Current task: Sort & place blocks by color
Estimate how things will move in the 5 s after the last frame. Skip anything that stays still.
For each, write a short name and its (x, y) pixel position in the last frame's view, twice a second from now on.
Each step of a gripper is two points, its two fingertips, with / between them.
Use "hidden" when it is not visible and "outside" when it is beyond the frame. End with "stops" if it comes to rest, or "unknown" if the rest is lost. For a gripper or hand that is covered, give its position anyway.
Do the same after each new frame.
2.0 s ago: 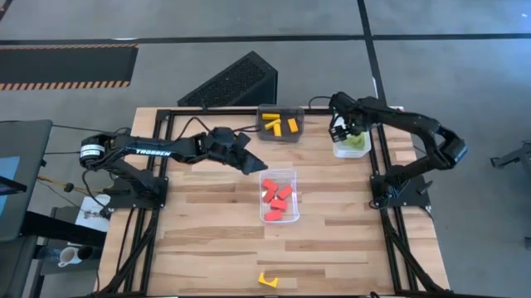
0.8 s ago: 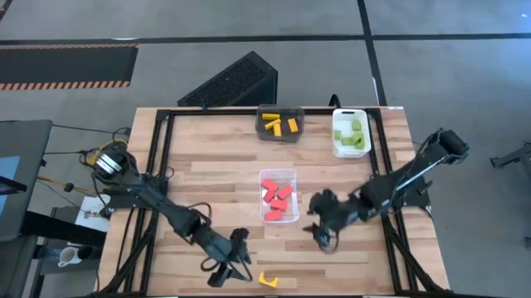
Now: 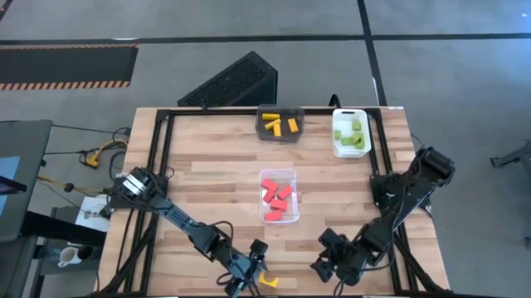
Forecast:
yellow arch block: (267, 281) (267, 281) (267, 281) (267, 280) (267, 279) (269, 264) (272, 209) (270, 128) (276, 119) (285, 129) (288, 131)
robot's left gripper: (267, 272)/(259, 287) (275, 272)/(266, 290) (269, 269)/(260, 287) (270, 273)/(261, 289) (268, 277)/(263, 285) (267, 267)/(264, 272) (274, 208)/(273, 215) (267, 127)/(270, 130) (275, 121)/(278, 123) (282, 114)/(287, 119) (271, 115)/(276, 121)
robot's right gripper: (310, 266)/(319, 256) (310, 267)/(319, 256) (310, 268)/(319, 256) (308, 264)/(317, 254) (305, 260)/(314, 249) (303, 258)/(312, 247) (298, 239)/(305, 225) (305, 188)/(312, 172) (305, 170)/(315, 158) stops

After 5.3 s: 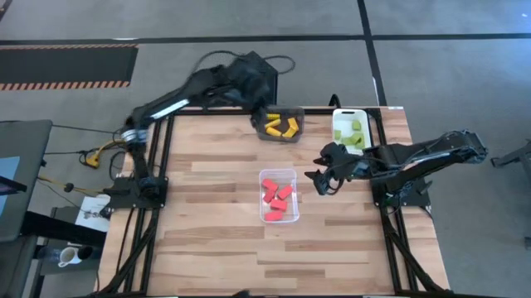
robot's left gripper: (267, 106)/(270, 112) (235, 103)/(237, 107) (201, 117)/(202, 120) (190, 132)/(190, 132) (200, 140)/(200, 140) (207, 145)/(207, 146) (210, 150)/(210, 150) (210, 154)/(210, 154) (205, 153)/(205, 153) (207, 157)/(207, 157) (209, 163)/(209, 163)
robot's right gripper: (304, 173)/(314, 162) (311, 167)/(313, 150) (325, 153)/(325, 143) (323, 160)/(323, 159) (322, 164)/(322, 164) (323, 158)/(323, 158) (323, 158)/(323, 158) (326, 158)/(326, 158) (331, 165)/(331, 165) (330, 175)/(330, 175) (330, 176)/(330, 175)

